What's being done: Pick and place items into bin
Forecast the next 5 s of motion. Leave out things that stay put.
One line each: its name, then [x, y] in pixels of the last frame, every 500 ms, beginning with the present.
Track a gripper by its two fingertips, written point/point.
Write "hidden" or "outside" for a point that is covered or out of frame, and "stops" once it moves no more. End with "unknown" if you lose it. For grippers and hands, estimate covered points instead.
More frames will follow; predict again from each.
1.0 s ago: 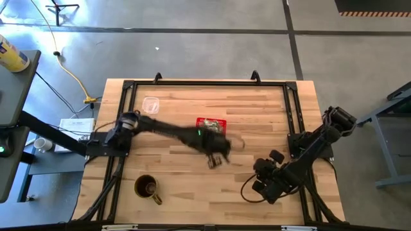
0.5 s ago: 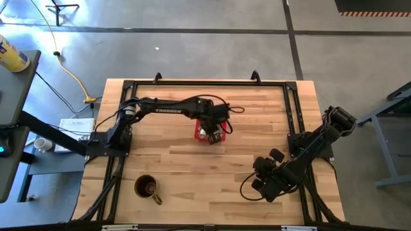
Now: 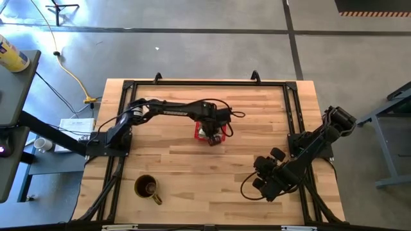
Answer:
robot's left gripper: [212, 133]/[212, 134] [214, 129]/[216, 132] [228, 136]/[229, 142] [230, 161]/[230, 167] [209, 139]/[208, 145] [174, 121]/[173, 126] [157, 115]/[156, 120] [163, 118]/[163, 121] stops
robot's right gripper: [258, 167]/[261, 163] [258, 167]/[261, 162] [258, 170]/[261, 166] [238, 185]/[239, 181] [254, 170]/[252, 167] [265, 126]/[264, 122] [269, 122]/[268, 119] [261, 135]/[260, 131] [259, 131]/[259, 128] stops

